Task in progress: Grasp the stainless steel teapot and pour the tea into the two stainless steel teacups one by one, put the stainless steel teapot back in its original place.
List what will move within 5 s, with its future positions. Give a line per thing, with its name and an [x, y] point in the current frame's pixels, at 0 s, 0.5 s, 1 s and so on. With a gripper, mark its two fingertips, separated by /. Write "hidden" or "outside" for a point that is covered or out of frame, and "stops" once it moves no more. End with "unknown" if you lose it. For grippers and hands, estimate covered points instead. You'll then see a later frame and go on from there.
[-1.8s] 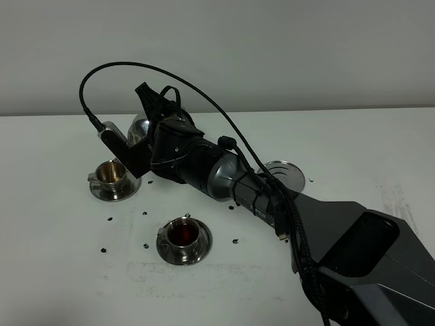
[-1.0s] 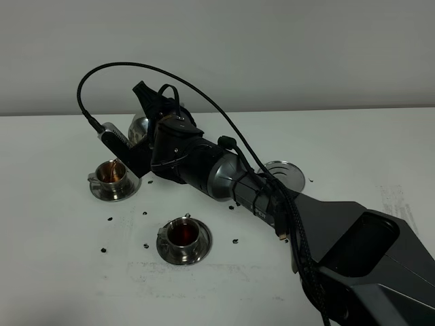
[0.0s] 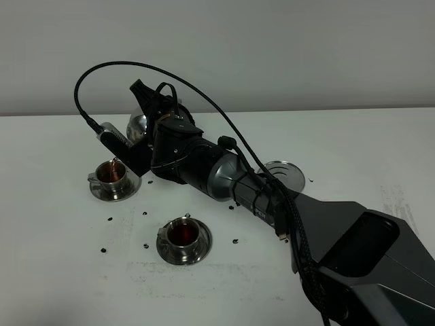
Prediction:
stainless steel teapot: [150, 130] [150, 129] [150, 128] [151, 127] [150, 129] [149, 132] [148, 131] [150, 132] [154, 129] [160, 141] [163, 161]
black robot gripper: [166, 115]/[170, 122] [166, 114]/[170, 121] [165, 113]/[170, 120] [165, 112]/[170, 119] [164, 114]/[169, 121] [162, 117]/[167, 124] [163, 116]/[167, 123] [167, 117]/[171, 124] [176, 119]/[179, 127] [185, 134]/[185, 143] [188, 155]/[187, 164]

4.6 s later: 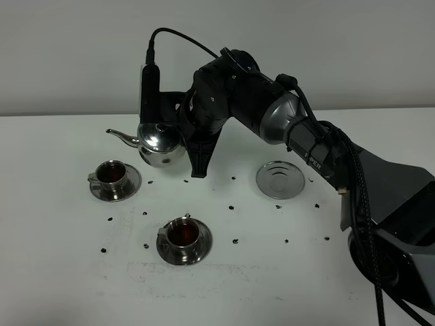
stainless steel teapot: [160, 143] [164, 162] [184, 134] [204, 107] [261, 113] [289, 134] [284, 153] [282, 165] [282, 165] [284, 167] [285, 167]
black robot gripper: [186, 137]/[186, 145] [189, 156]/[188, 165] [209, 132]/[208, 140] [230, 107]/[227, 115] [284, 123]/[278, 129] [307, 151]/[300, 156] [300, 172]/[292, 176] [297, 184]/[290, 188] [297, 184]/[290, 187] [302, 183]/[294, 187] [316, 161]/[301, 166]

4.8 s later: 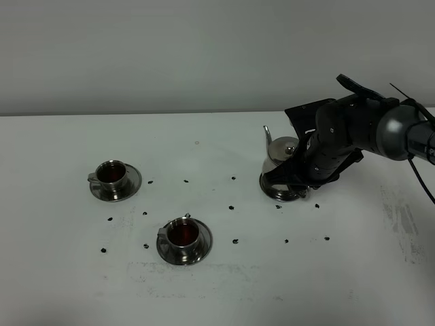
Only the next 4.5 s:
black robot gripper: [307, 181]/[298, 186] [328, 130]/[306, 137] [360, 101]/[334, 107] outside outside outside outside outside outside outside

